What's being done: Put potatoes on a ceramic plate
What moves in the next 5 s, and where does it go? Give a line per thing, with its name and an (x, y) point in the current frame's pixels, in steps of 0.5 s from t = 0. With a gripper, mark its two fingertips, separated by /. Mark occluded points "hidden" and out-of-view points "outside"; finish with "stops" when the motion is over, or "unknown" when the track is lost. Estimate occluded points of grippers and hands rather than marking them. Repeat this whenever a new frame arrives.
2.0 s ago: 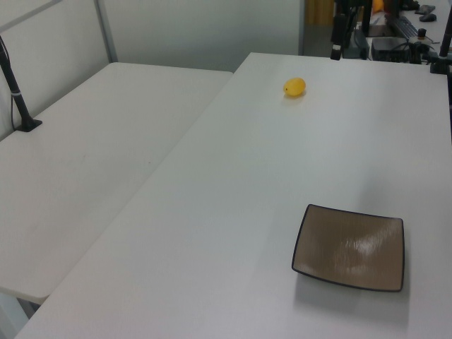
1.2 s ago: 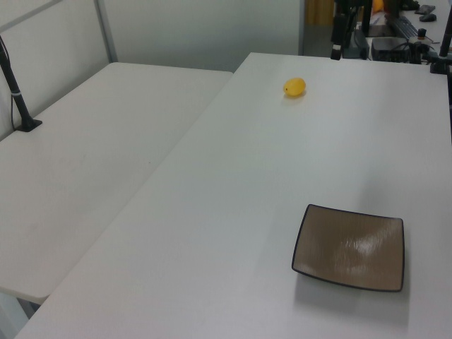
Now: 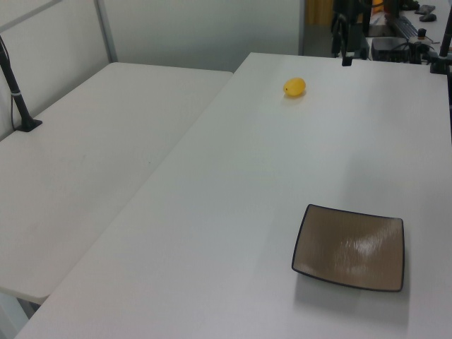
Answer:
yellow potato: (295, 87) (295, 87) (295, 87) (295, 87) (295, 87) (295, 87) (295, 87) (295, 87) (296, 86) (296, 83) (309, 55)
gripper: (336, 55)/(346, 67) (352, 60)/(363, 70) (340, 43)/(352, 53) (298, 40)/(307, 56) (285, 55)/(291, 72) (289, 62)/(293, 80) (292, 74)/(296, 92) (293, 78)/(297, 96) (293, 81)/(297, 94) (294, 77)/(298, 91) (306, 50)/(310, 64)

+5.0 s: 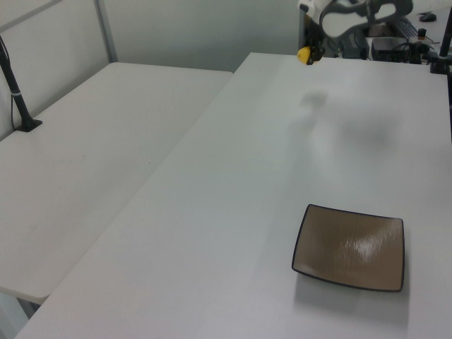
yellow potato: (309, 54) (338, 36) (361, 48) (363, 70) (364, 95) (376, 139) (363, 206) (352, 231) (347, 243) (347, 251) (346, 251)
gripper: (307, 49)/(311, 63) (334, 33)/(338, 43) (360, 47)/(363, 54) (361, 70)/(361, 77) (360, 95)/(356, 103) (371, 141)/(368, 152) (361, 203)/(356, 217) (348, 235)/(341, 252) (344, 242)/(337, 258) (340, 228)/(328, 251) (337, 147)/(318, 163)

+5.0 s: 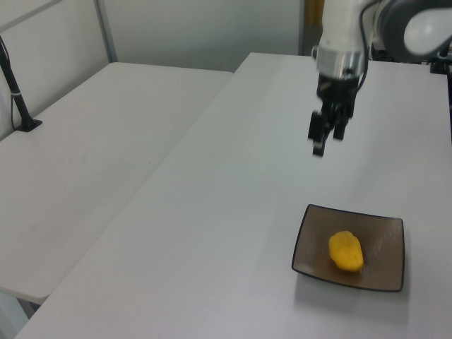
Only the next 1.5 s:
gripper: (337, 143)/(319, 159) (353, 72)/(331, 81) (348, 56)/(338, 67) (339, 54)/(332, 65)

